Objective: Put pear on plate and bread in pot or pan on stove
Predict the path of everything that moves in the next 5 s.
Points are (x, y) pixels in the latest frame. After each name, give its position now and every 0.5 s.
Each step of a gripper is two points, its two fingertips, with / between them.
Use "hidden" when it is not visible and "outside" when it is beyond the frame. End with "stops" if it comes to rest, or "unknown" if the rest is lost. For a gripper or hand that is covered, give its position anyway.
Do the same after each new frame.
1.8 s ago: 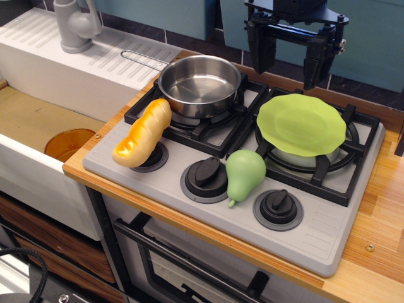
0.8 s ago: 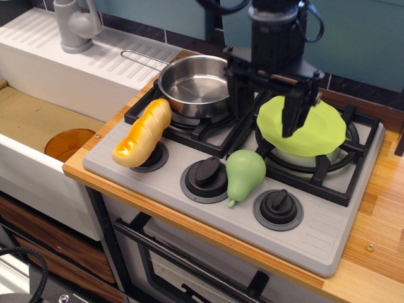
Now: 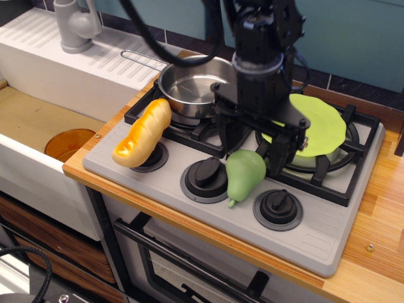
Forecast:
green pear: (245, 175) (245, 175) (244, 175) (242, 172) (244, 171) (257, 139) (283, 97) (297, 90) (295, 97) (297, 105) (292, 109)
black robot gripper: (230, 153)/(275, 175) (227, 160)/(270, 184) (226, 160)/(266, 185) (225, 161)/(264, 185) (227, 161)/(267, 185) (238, 134)/(281, 155) (263, 96)/(306, 114) (277, 90)/(319, 106) (276, 96)/(316, 112) (277, 100)/(319, 117) (278, 89)/(321, 109)

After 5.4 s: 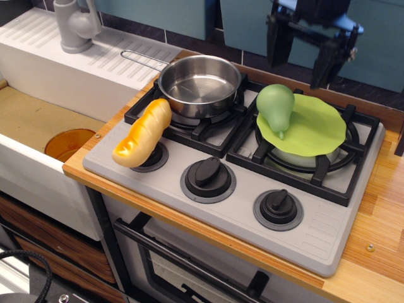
green pear: (276, 108) (288, 108) (282, 107) stops
toy bread loaf: (143, 134) (143, 134) (143, 134) (143, 134) (143, 134) (143, 134) (138, 136) (124, 141) (116, 145) (118, 142) (122, 138)
black robot gripper: (275, 66)/(318, 88) (267, 63)/(307, 88) (227, 64)/(263, 93) (188, 79)/(223, 110) (149, 94)/(184, 126) (120, 107)/(153, 140) (124, 115)/(155, 144) (123, 125)/(153, 151) (122, 131)/(153, 155) (127, 129)/(158, 152) (132, 125)/(161, 146)

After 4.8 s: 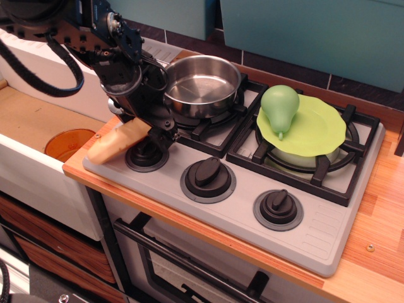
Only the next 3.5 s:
toy bread loaf: (121, 140) (121, 138) (114, 131) (117, 95) (147, 68) (177, 73) (197, 85) (197, 85)
black robot gripper: (131, 128)/(162, 150) (131, 125)/(157, 145) (125, 116)/(151, 138) (129, 80)/(156, 102) (156, 56)/(182, 76) (180, 61)/(207, 79) (186, 69)/(220, 93) (184, 69)/(220, 94)

